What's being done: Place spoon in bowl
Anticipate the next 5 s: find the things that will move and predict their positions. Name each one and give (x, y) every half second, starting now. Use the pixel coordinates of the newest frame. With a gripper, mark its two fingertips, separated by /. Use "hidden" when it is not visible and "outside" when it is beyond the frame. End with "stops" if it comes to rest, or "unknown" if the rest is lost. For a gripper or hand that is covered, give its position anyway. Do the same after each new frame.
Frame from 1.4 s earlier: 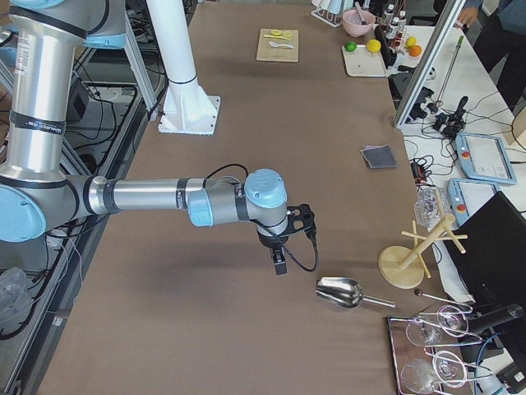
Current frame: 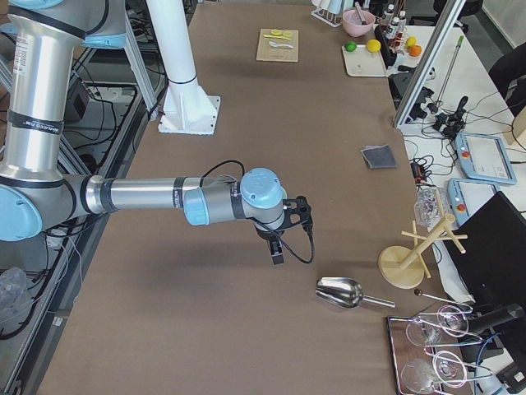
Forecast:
robot's left gripper: outside outside outside outside outside outside outside outside outside outside (291, 2)/(290, 7)
robot's right gripper: (272, 229)/(278, 257) (270, 231)/(276, 259) (271, 222)/(277, 250) (268, 211)/(275, 239) (269, 204)/(273, 229) (267, 200)/(271, 223) (273, 207)/(276, 227) (274, 202)/(277, 221) (270, 204)/(273, 220) (268, 211)/(268, 213) (271, 183)/(271, 184)

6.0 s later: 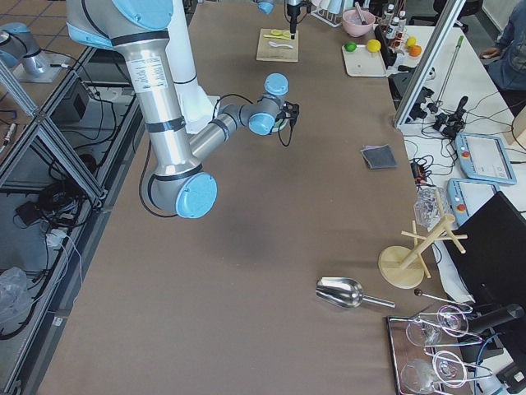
white spoon: (280, 45) (280, 45) (280, 45) (280, 45) (280, 45) (280, 52) (280, 60) (278, 74) (274, 96) (272, 114) (273, 122)
robot's left gripper: (293, 33)/(291, 38) (291, 40)/(290, 45) (288, 44)/(286, 49) (286, 46)/(285, 49) (285, 46)/(284, 48) (288, 43)/(287, 44) (290, 52)/(290, 54) (285, 75)/(285, 76) (283, 98)/(283, 99) (278, 111)/(278, 113) (276, 109)/(278, 114)
robot's right gripper: (270, 131)/(270, 132) (266, 126)/(265, 127) (265, 125)/(264, 126) (265, 124)/(265, 126) (268, 116)/(265, 129) (273, 112)/(270, 129) (278, 126)/(277, 144) (284, 149)/(286, 168) (287, 171)/(290, 190) (287, 179)/(289, 199) (286, 179)/(288, 200)

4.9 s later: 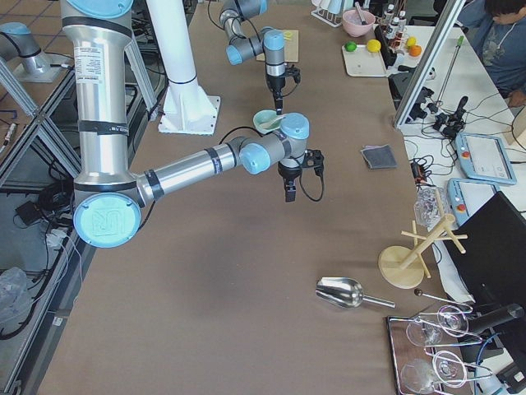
robot's left gripper: (277, 111)/(277, 114) (279, 93)/(280, 102) (292, 56)/(291, 64) (305, 23)/(300, 31) (304, 4)/(297, 9) outside/(290, 2) outside outside outside stops
robot's right gripper: (286, 180)/(288, 200) (287, 179)/(290, 199) (292, 191)/(297, 214) (296, 200)/(303, 225) (301, 208)/(308, 233) (307, 213)/(313, 238) (308, 215)/(315, 240) (309, 216)/(315, 241) (309, 223)/(314, 249) (309, 225)/(314, 252) (309, 228)/(313, 255)

